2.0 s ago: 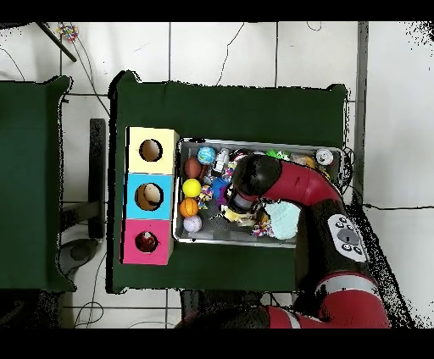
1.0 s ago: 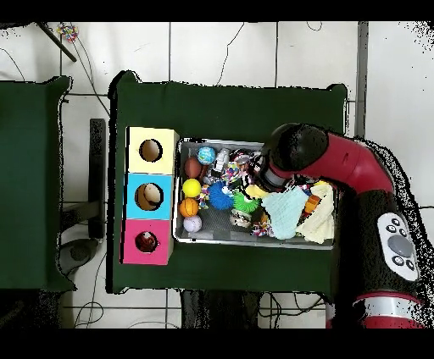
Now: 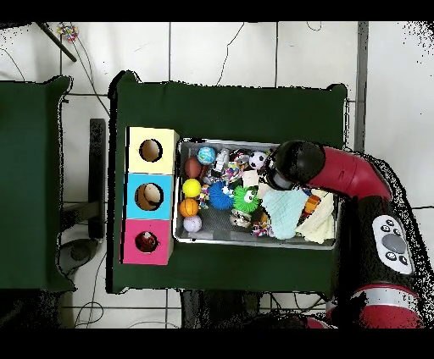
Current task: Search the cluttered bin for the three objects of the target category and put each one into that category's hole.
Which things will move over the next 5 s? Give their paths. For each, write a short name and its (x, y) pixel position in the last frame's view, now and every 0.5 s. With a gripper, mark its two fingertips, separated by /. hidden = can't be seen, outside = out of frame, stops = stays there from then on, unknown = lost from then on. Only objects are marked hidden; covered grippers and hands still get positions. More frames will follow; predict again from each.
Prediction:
yellow plush toy: (266, 186) (268, 188) (269, 190) (267, 192) (261, 192) (260, 192) (259, 192) (258, 192) (256, 193) hidden hidden
purple spiky ball: hidden hidden hidden (286, 183) (271, 175) stops
gripper: (283, 172)/(283, 172) (288, 182)/(288, 182) (293, 195)/(294, 198) (286, 200)/(293, 212) (282, 201)/(289, 213) (278, 196)/(285, 207) (276, 195)/(283, 206) (273, 192)/(279, 204) (269, 191)/(275, 202) (254, 193)/(261, 204) (244, 195)/(251, 206)

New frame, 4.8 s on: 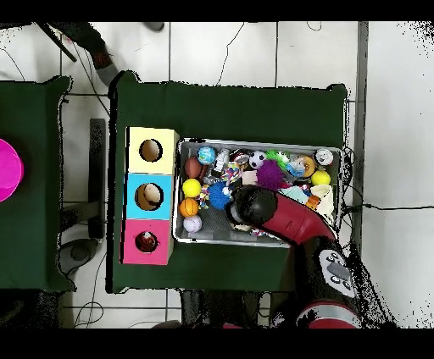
yellow plush toy: hidden hidden hidden hidden hidden hidden (178, 245) (163, 255) (154, 259) (178, 235) hidden
blue spiky ball: (221, 195) (221, 195) (221, 195) (221, 195) (221, 195) (221, 195) (220, 196) (217, 201) (216, 204) (216, 203) hidden
green spiky ball: hidden hidden hidden hidden hidden (243, 205) (235, 210) (217, 220) (208, 226) (209, 225) hidden
gripper: (246, 198)/(253, 208) (246, 190)/(254, 200) (249, 186)/(257, 195) (257, 192)/(258, 193) (251, 202)/(252, 203) (225, 216)/(225, 217) (198, 234)/(199, 234) (168, 255)/(169, 255) (152, 266)/(152, 267) (174, 243)/(175, 243) (219, 212)/(219, 213)

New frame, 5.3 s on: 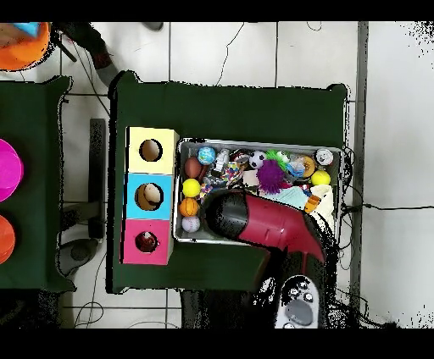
gripper: (250, 200)/(250, 201) (277, 188)/(277, 188) (276, 181)/(276, 181) (276, 173)/(277, 175) (284, 164)/(294, 173) (289, 155)/(299, 165) (276, 148)/(285, 157) (262, 146)/(272, 155) (258, 146)/(267, 155) (258, 146)/(268, 154) (267, 152)/(269, 153)

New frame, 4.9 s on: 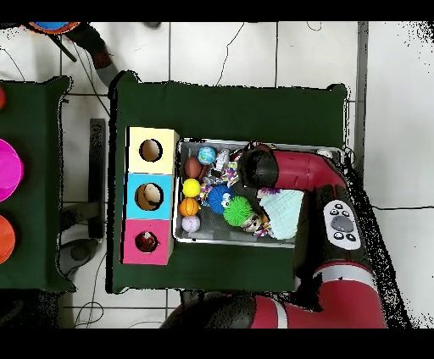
yellow plush toy: hidden (269, 157) (266, 156) hidden (197, 198) (178, 209) (159, 219) (155, 225) (150, 238) (149, 243) hidden
gripper: (261, 148)/(270, 155) (272, 155)/(272, 155) (275, 158)/(275, 158) (267, 171)/(267, 171) (221, 192)/(221, 192) (179, 213)/(179, 213) (157, 220)/(157, 220) (155, 225)/(155, 225) (148, 239)/(148, 239) (147, 248)/(147, 248) (152, 238)/(152, 238)

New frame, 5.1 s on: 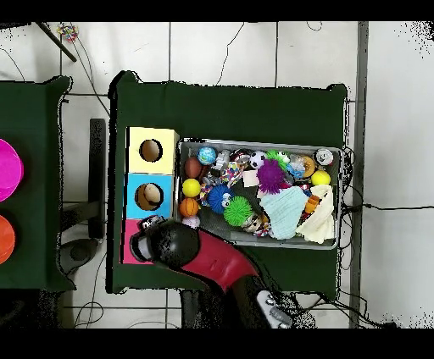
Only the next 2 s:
yellow plush toy: hidden (139, 224) (120, 228) (110, 234) hidden
gripper: (153, 236)/(153, 236) (142, 222)/(142, 222) (121, 229)/(121, 229) (118, 237)/(118, 237) (121, 246)/(121, 246)

